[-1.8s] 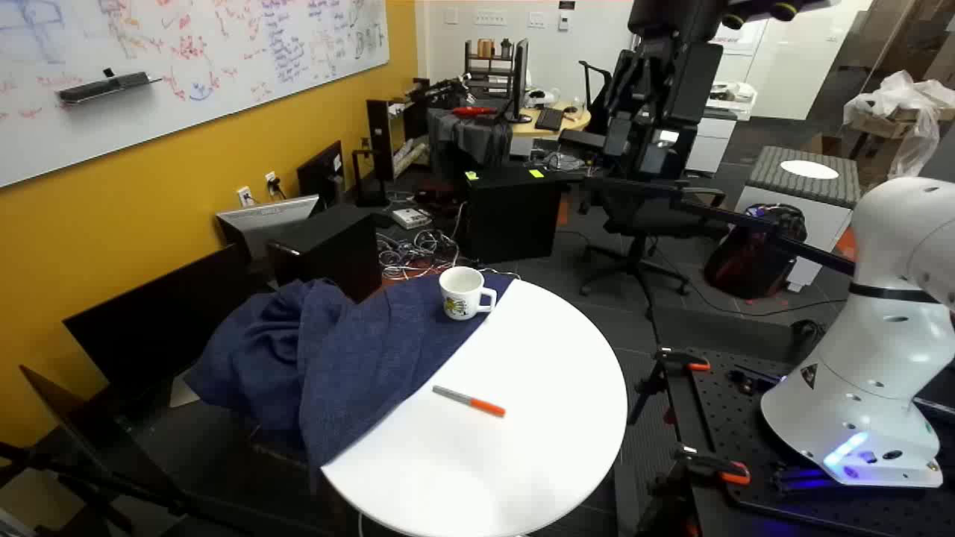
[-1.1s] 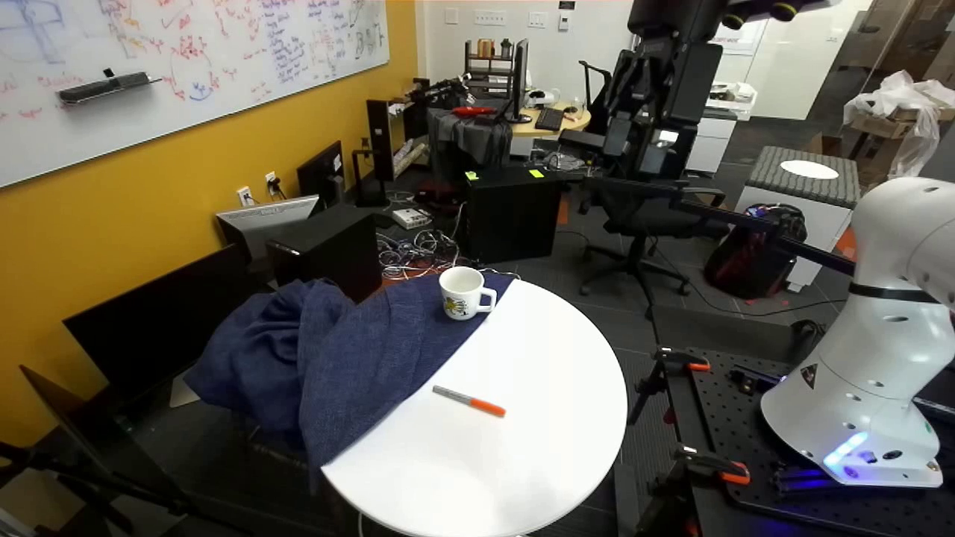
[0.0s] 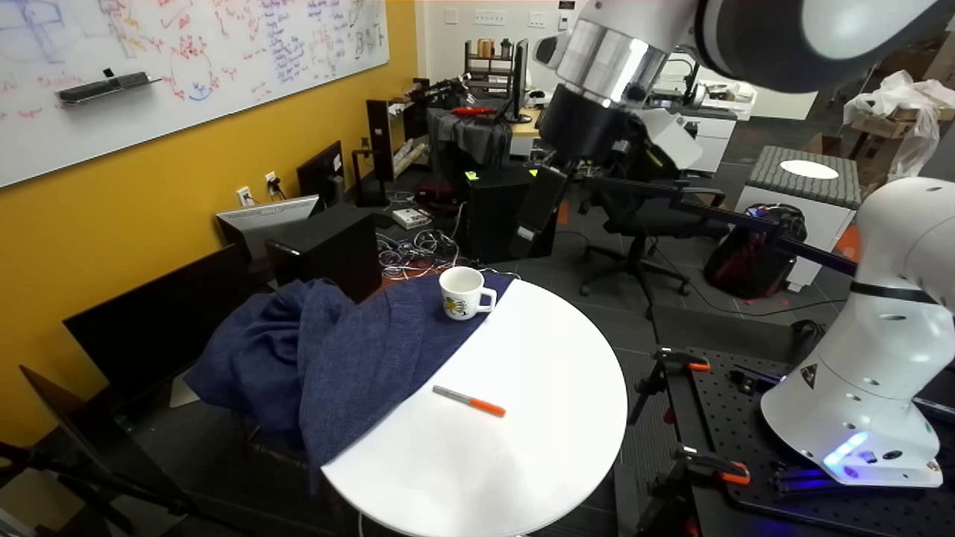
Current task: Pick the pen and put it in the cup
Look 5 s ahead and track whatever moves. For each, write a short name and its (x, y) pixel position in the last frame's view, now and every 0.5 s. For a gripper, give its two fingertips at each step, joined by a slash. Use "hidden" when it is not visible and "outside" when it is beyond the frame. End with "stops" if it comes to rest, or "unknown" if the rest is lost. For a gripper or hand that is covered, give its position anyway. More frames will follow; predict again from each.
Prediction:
gripper: (533, 224)/(516, 250) (512, 256)/(490, 283) (497, 291)/(474, 320) (485, 311)/(462, 342) (485, 313)/(462, 344) (489, 337)/(467, 370) (487, 363)/(466, 399) (481, 375)/(457, 411) (474, 387)/(456, 416) (468, 394)/(456, 412) (462, 398)/(458, 403)

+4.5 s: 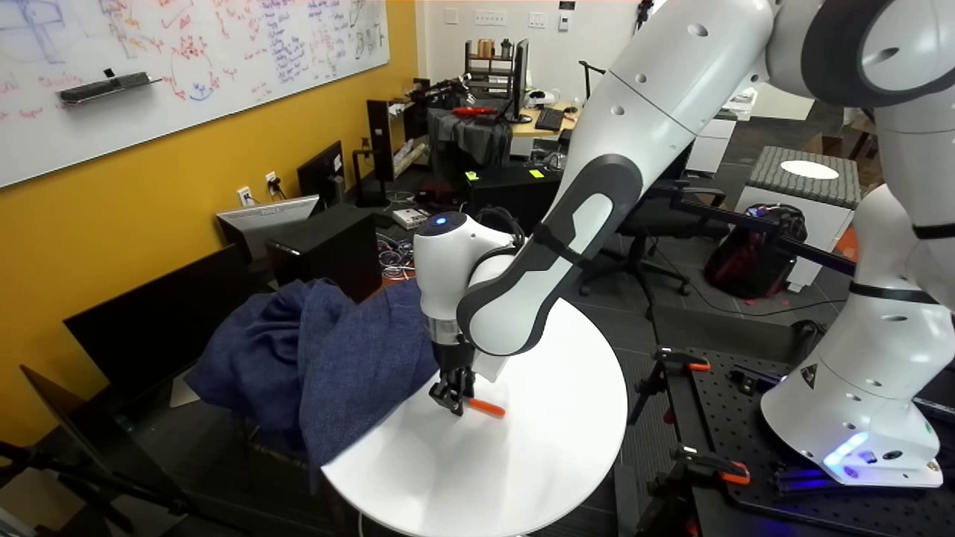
grey pen with orange cap: (469, 401) (468, 386) (467, 370) (466, 344) (465, 299) (472, 247) (481, 212) (479, 216) (476, 224) hidden hidden
gripper: (467, 395)/(456, 411) (462, 398)/(458, 403) (460, 377)/(456, 382) (464, 342)/(460, 347) (459, 295)/(456, 301) (470, 245)/(466, 250) (481, 208)/(477, 212) (478, 210)/(473, 214) (471, 223)/(465, 226) (463, 231)/(457, 233) (454, 240)/(449, 241)

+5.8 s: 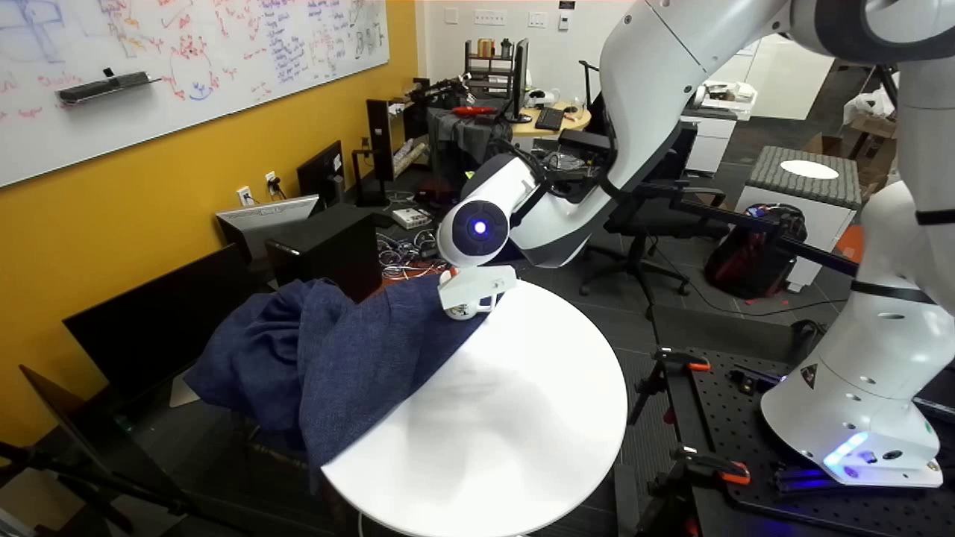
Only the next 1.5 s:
gripper: (454, 250)/(444, 253) (465, 247)/(432, 257) (464, 246)/(424, 258) (461, 245)/(421, 255)

